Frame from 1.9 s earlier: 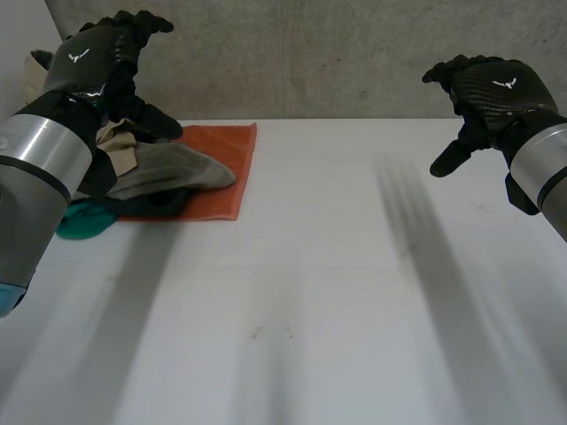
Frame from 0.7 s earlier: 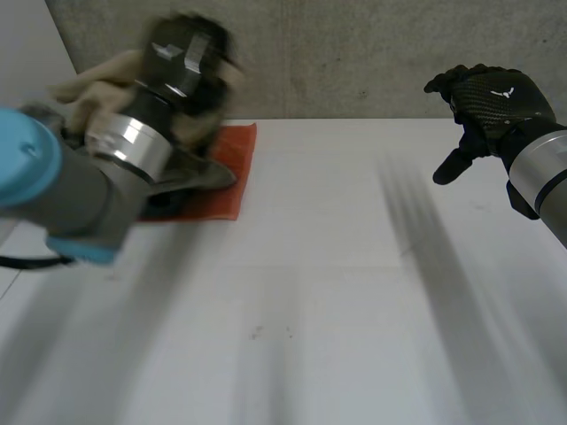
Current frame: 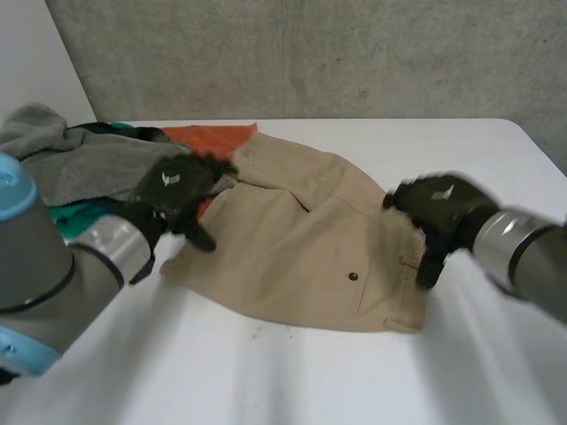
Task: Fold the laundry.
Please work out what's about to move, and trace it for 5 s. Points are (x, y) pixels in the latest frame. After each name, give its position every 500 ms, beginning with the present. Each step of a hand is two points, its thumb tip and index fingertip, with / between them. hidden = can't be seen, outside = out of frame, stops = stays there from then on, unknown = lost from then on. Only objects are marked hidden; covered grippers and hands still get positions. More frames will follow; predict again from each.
khaki shorts: (307, 239) (307, 239) (266, 142) (292, 177) (307, 231) (307, 231) (310, 226) (310, 221) (313, 224) (319, 239) (325, 254)
left robot hand: (211, 247)/(236, 170) (193, 287)/(213, 252) (137, 69)/(151, 40) (185, 52)/(195, 30) (219, 93)/(230, 3) (211, 299)/(225, 260) (198, 312)/(215, 259) (201, 274)/(215, 238) (203, 263)/(217, 234) (206, 291)/(222, 258) (210, 319)/(227, 281)
right robot hand: (424, 283)/(386, 204) (397, 328)/(377, 282) (438, 146)/(421, 104) (444, 119)/(435, 85) (431, 152)/(423, 78) (418, 304)/(370, 233) (413, 290)/(379, 251) (422, 282)/(390, 242) (429, 281)/(399, 240) (434, 289)/(404, 248) (439, 298)/(408, 256)

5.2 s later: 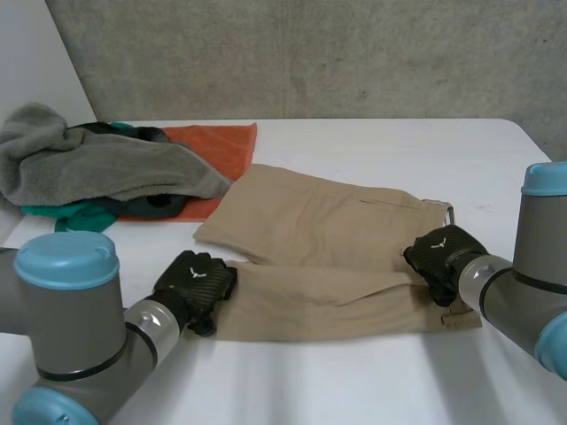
khaki shorts: (328, 260) (330, 258) (340, 264) (343, 237) (344, 239) (350, 239) (374, 241) (376, 243) (379, 243) (355, 239) (342, 247)
left robot hand: (211, 330)/(229, 290) (200, 310)/(219, 276) (191, 319)/(211, 290) (243, 186)/(260, 151) (244, 182)/(267, 107) (239, 238)/(263, 157) (236, 236)/(260, 152) (233, 241)/(257, 154) (232, 242)/(256, 154) (231, 219)/(252, 128) (269, 201)/(284, 112)
right robot hand: (441, 301)/(410, 259) (450, 307)/(417, 263) (516, 326)/(462, 274) (443, 223)/(427, 190) (462, 214)/(445, 153) (471, 284)/(453, 229) (516, 261)/(498, 212) (507, 265)/(488, 211) (490, 253)/(473, 216) (346, 226)/(325, 179) (356, 235)/(324, 162)

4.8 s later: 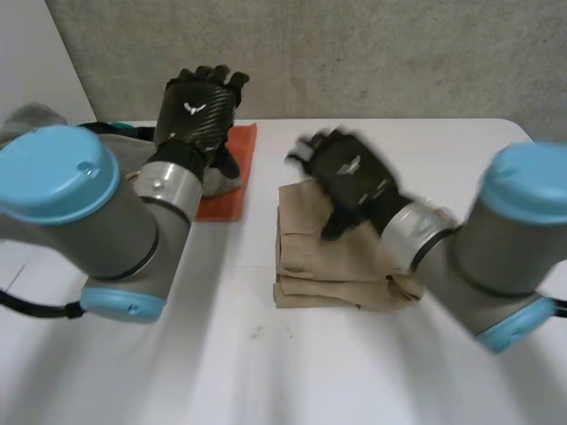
khaki shorts: (342, 247) (342, 247) (341, 254) (339, 252) (339, 252) (358, 235) (412, 199) (486, 175) (487, 176) (487, 175) (507, 180)
left robot hand: (234, 174)/(244, 77) (322, 242)/(346, 165) (300, 287)/(319, 220) (296, 221)/(329, 142) (296, 266)/(354, 172) (295, 262)/(353, 168) (297, 254)/(353, 161) (300, 256)/(355, 164) (297, 263)/(351, 173) (292, 270)/(345, 183) (290, 276)/(342, 189)
right robot hand: (328, 236)/(290, 158) (398, 234)/(376, 169) (384, 266)/(360, 209) (405, 230)/(376, 165) (405, 292)/(390, 221) (419, 246)/(403, 200) (468, 196)/(459, 169) (545, 182)/(549, 153) (539, 188)/(540, 139) (542, 185)/(542, 147) outside

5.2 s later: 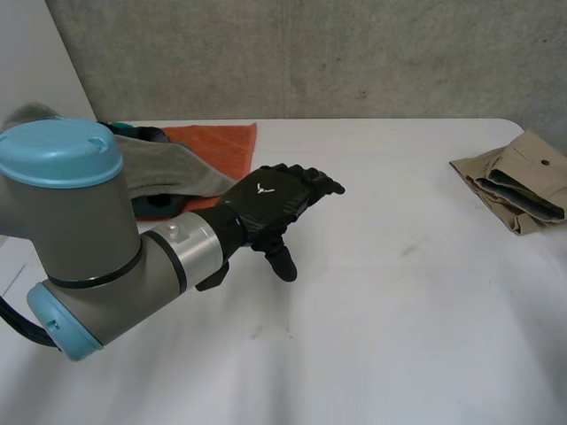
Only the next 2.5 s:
grey towel: (105, 163) (105, 163) (105, 163) (109, 161) (156, 172) (276, 252)
left robot hand: (290, 277)/(342, 190) (222, 229)/(261, 148) (154, 182)/(180, 106) (118, 170)/(138, 114) (184, 168)/(200, 124) (309, 253)/(349, 160)
right robot hand: outside outside outside (371, 257)/(331, 182) (409, 255)/(378, 181) (442, 222)/(423, 147)

